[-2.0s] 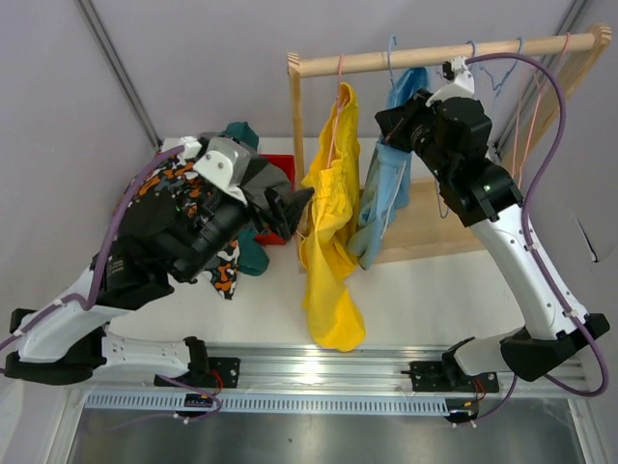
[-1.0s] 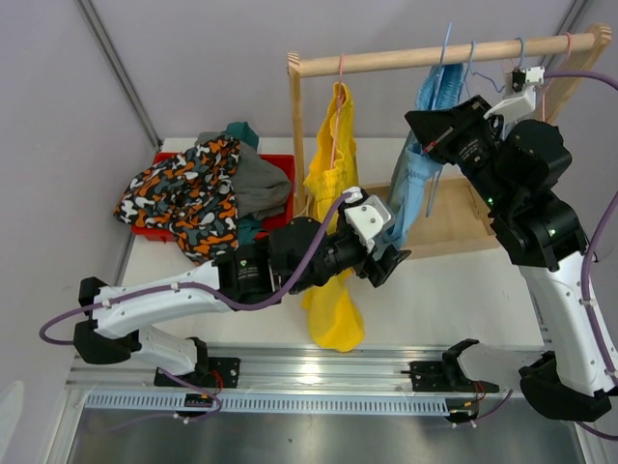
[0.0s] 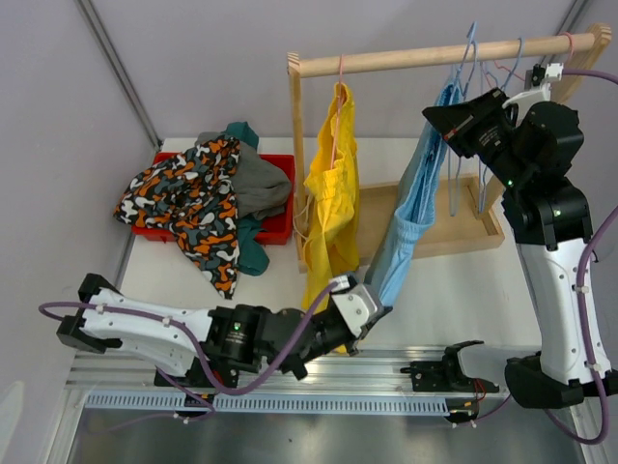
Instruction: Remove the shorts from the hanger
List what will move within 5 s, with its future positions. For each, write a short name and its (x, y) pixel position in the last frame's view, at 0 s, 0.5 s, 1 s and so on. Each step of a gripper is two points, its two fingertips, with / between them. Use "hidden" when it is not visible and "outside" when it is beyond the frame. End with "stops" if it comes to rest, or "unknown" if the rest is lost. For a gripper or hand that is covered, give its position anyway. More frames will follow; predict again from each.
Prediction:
light blue shorts: (415, 198) (424, 201) (398, 241) (398, 252) (378, 279) (322, 322) (212, 225) (186, 213) (216, 244) (227, 244) (209, 202)
yellow shorts: (332, 227) (332, 227) (332, 227) (332, 227) (328, 221) (329, 217) (322, 218) stops
blue wire hanger: (452, 116) (451, 170) (463, 198) (430, 150) (414, 131) (417, 140) (414, 136) (421, 138) (420, 137) (404, 134) (413, 135)
blue wire hanger: (462, 133) (465, 133) (462, 121) (455, 121) (446, 113) (458, 127) (456, 133) (452, 132) stops
blue wire hanger: (489, 131) (490, 130) (491, 126) (494, 127) (488, 117) (487, 125) (492, 127) (489, 128) stops
robot's left gripper: (391, 307)/(391, 307) (407, 305)/(407, 305) (387, 225)/(387, 225) (378, 276)/(378, 276) (378, 325)/(378, 325) (325, 239)/(325, 239) (173, 132)/(173, 132) (129, 118)/(129, 118) (181, 159)/(181, 159) (216, 168)/(216, 168) (128, 50)/(128, 50)
robot's right gripper: (429, 109)/(429, 109) (432, 141)/(432, 141) (440, 174)/(440, 174) (414, 132)/(414, 132) (397, 112)/(397, 112) (404, 143)/(414, 164) (422, 163)/(437, 180) (417, 178)/(431, 194) (415, 181)/(428, 196) (414, 184)/(428, 197) (411, 189)/(424, 202)

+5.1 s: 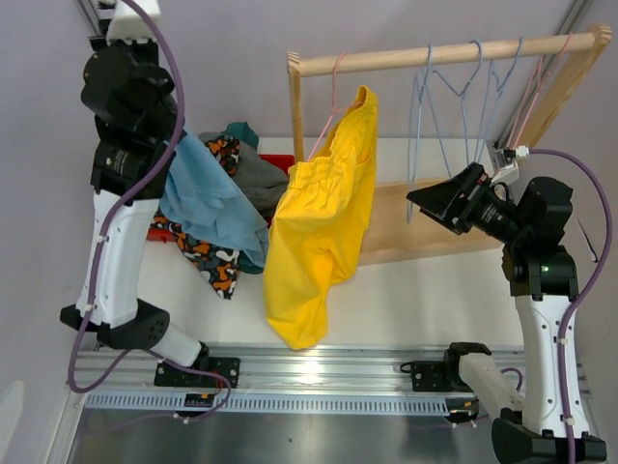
light blue shorts: (205, 193) (204, 205) (207, 215) (207, 207) (204, 207) (199, 207) stops
yellow shorts: (318, 220) (318, 220) (318, 220) (318, 220) (322, 219) (344, 210) (360, 195) (361, 208) (357, 229) (361, 228) (378, 205)
blue wire hanger: (415, 135) (410, 135) (413, 137) (425, 133) (434, 133) (425, 134) (404, 136) (407, 138) (421, 139) (453, 132) (492, 126)
pink wire hanger: (334, 130) (334, 130) (334, 129) (332, 127) (334, 126) (346, 118) (367, 100) (380, 114) (376, 130) (390, 128) (411, 105)
blue wire hanger: (450, 130) (456, 130) (463, 130) (469, 128) (466, 124) (466, 128) (451, 128) (456, 126) (492, 119) (488, 121) (509, 124)
blue wire hanger: (486, 128) (488, 128) (491, 127) (494, 126) (496, 126) (496, 128) (496, 128) (496, 127) (517, 123) (507, 121) (523, 124)
pink wire hanger: (526, 118) (527, 118) (527, 117) (524, 114) (527, 117) (528, 121) (533, 121) (532, 120) (536, 116) (537, 114) (542, 118)
robot's left gripper: (109, 43)/(109, 43) (150, 103)/(190, 99) (156, 152)/(197, 145) (169, 192)/(208, 189) (176, 197)/(214, 195) (222, 186)/(256, 202) (301, 206)/(319, 239) (328, 214)/(328, 214) (299, 240)/(299, 240) (296, 264)/(300, 270) (285, 236)/(312, 266)
robot's right gripper: (410, 194)/(422, 207) (399, 188)/(409, 187) (341, 127)/(355, 121) (312, 119)/(334, 123) (302, 128)/(308, 129) (319, 129)/(319, 129) (334, 115)/(334, 115) (341, 125)/(341, 125) (324, 155)/(324, 155) (362, 115)/(362, 115) (365, 108)/(365, 108)

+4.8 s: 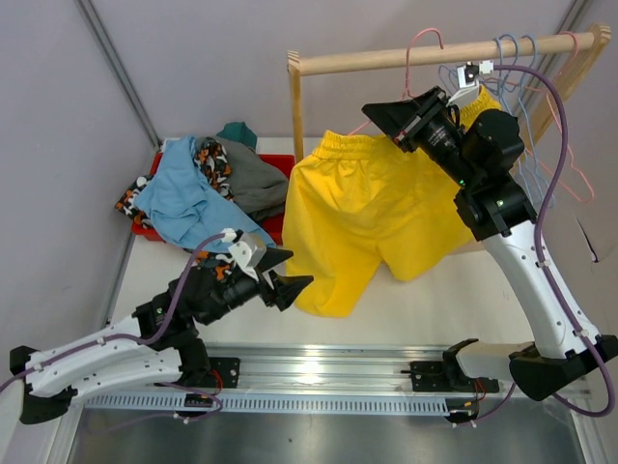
yellow shorts: (379, 205) (377, 205) (353, 218) (345, 222) (362, 222) (363, 222) (365, 246) (363, 224) (361, 235) (338, 257) (272, 248)
blue wire hanger: (494, 126) (488, 126) (483, 126) (475, 126) stops
pink wire hanger: (410, 104) (411, 106) (391, 116) (380, 125) (354, 118) (361, 116) (379, 125) (380, 135) (395, 181) (378, 158) (367, 136)
blue wire hanger: (512, 124) (504, 124) (498, 124) stops
blue wire hanger: (525, 124) (518, 124) (512, 124) stops
robot's left gripper: (293, 253)/(313, 276) (263, 216)/(293, 248) (292, 215)/(321, 248) (319, 232)/(319, 232) (369, 271)/(369, 271) (376, 288)/(376, 288) (368, 320)/(368, 320) (371, 298)/(371, 298) (360, 207)/(360, 207) (329, 209)/(329, 209) (226, 190)/(226, 190)
robot's right gripper: (366, 107)/(366, 107) (367, 110)/(367, 110) (348, 121)/(348, 121) (338, 129)/(338, 129) (323, 133)/(323, 133) (330, 131)/(330, 131) (364, 105)/(364, 105) (362, 116)/(362, 116) (380, 152)/(380, 152) (367, 144)/(367, 144) (347, 112)/(347, 113)

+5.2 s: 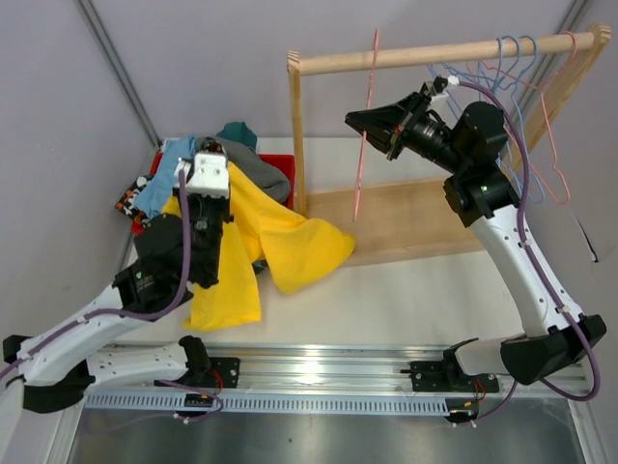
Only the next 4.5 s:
yellow shorts: (249, 242) (219, 189) (201, 179) (209, 189) (213, 193) (206, 192) stops
pink wire hanger: (365, 130) (386, 159) (360, 134) (371, 139) (354, 145) (358, 136) (356, 136) (353, 137) (361, 140) (360, 141)
blue wire hanger: (512, 124) (516, 128) (502, 122) (507, 124) (502, 124) (506, 126) (503, 126) stops
pink wire hanger: (537, 118) (541, 121) (526, 110) (536, 116) stops
robot's left gripper: (214, 168)/(214, 168) (149, 56)/(149, 56) (182, 65)/(183, 65) (182, 137)/(221, 134) (179, 172)/(218, 168) (194, 211)/(229, 213) (193, 237)/(228, 238) stops
robot's right gripper: (348, 116)/(348, 117) (364, 147)/(363, 154) (362, 170)/(365, 196) (388, 201)/(404, 220) (434, 238)/(461, 257) (434, 248)/(461, 264) (446, 254)/(474, 266) (461, 246)/(494, 260) (454, 246)/(488, 258) (453, 247)/(487, 258)

